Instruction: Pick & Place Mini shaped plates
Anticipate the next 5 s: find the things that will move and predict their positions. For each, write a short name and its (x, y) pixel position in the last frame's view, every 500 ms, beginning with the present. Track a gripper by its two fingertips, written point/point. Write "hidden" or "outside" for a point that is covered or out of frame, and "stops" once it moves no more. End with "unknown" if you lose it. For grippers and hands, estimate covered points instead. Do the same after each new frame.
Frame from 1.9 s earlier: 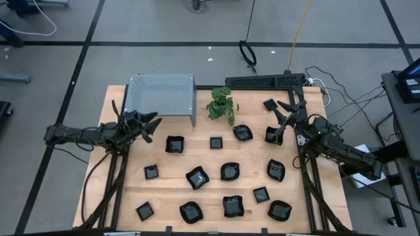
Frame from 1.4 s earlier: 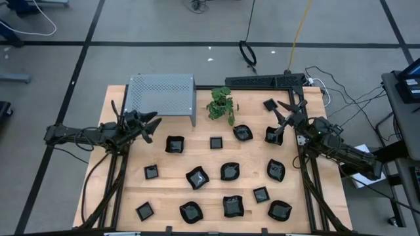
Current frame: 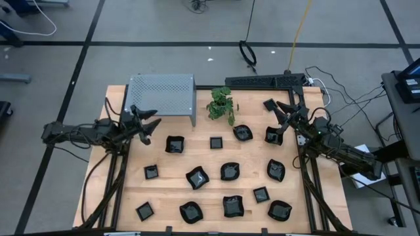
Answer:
black wavy-edged dish: (175, 144) (175, 144) (175, 144) (175, 144) (184, 145) (184, 120) hidden hidden hidden (138, 91) (138, 91)
robot's left gripper: (158, 111)/(162, 119) (179, 132)/(181, 142) (180, 150)/(179, 160) (177, 147)/(178, 154) (186, 154)/(186, 154) (193, 121)/(193, 121) (147, 93)/(147, 93) (146, 94)/(146, 94) (141, 92)/(146, 96) (165, 116)/(170, 121) (158, 162)/(162, 166)

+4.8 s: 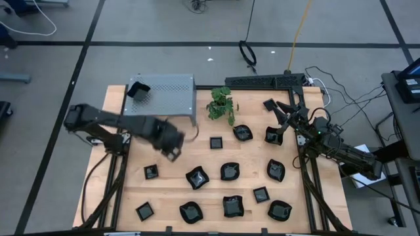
small black square plate: (151, 172) hidden (151, 172) (151, 172) (159, 172) (174, 152) (180, 121) hidden hidden hidden (159, 94)
robot's left gripper: (162, 146)/(166, 149) (156, 176)/(160, 182) (151, 174)/(152, 183) (151, 171)/(152, 178) (157, 180)/(157, 181) (178, 162)/(178, 162) (177, 108)/(177, 108) (164, 97)/(164, 97) (162, 96)/(164, 98) (172, 109)/(176, 115) (185, 150)/(186, 159)

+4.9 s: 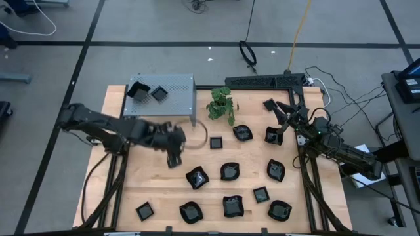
black rounded dish: (191, 212) (191, 212) (191, 212) (191, 212) (191, 213) (195, 198) (196, 154) (184, 112) (177, 93) stops
robot's left gripper: (182, 142)/(184, 150) (184, 176)/(182, 184) (187, 195)/(186, 203) (188, 198)/(189, 206) (188, 204)/(188, 204) (194, 199)/(194, 199) (194, 126)/(194, 127) (176, 92)/(177, 92) (169, 89)/(170, 89) (171, 91)/(173, 91) (171, 90)/(177, 90)

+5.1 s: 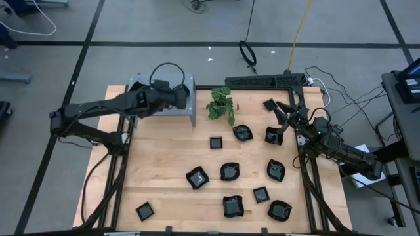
black wavy-edged dish: (198, 178) (198, 178) (198, 178) (198, 178) (199, 175) hidden hidden hidden hidden hidden (136, 90)
robot's left gripper: (174, 93)/(180, 94) (187, 153)/(190, 159) (192, 187)/(190, 195) (195, 179)/(192, 185) (196, 181)/(196, 182) (207, 156)/(207, 157) (181, 104)/(181, 104) (150, 88)/(151, 88) (143, 87)/(144, 87) (141, 88)/(145, 90) (164, 122)/(169, 125)

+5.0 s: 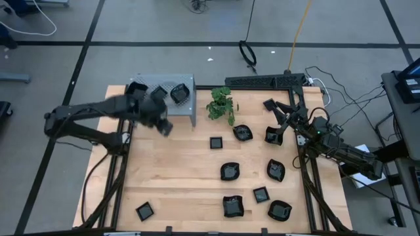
small black square plate: (144, 211) hidden hidden hidden hidden hidden (147, 208) hidden hidden hidden (173, 170)
robot's left gripper: (164, 122)/(169, 125) (165, 178)/(169, 181) (155, 212)/(162, 214) (149, 211)/(159, 213) (149, 204)/(159, 205) (146, 207)/(157, 208) (154, 199)/(164, 202) (172, 169)/(179, 176) (173, 170)/(177, 180) (171, 165)/(173, 176) (172, 168)/(173, 174)

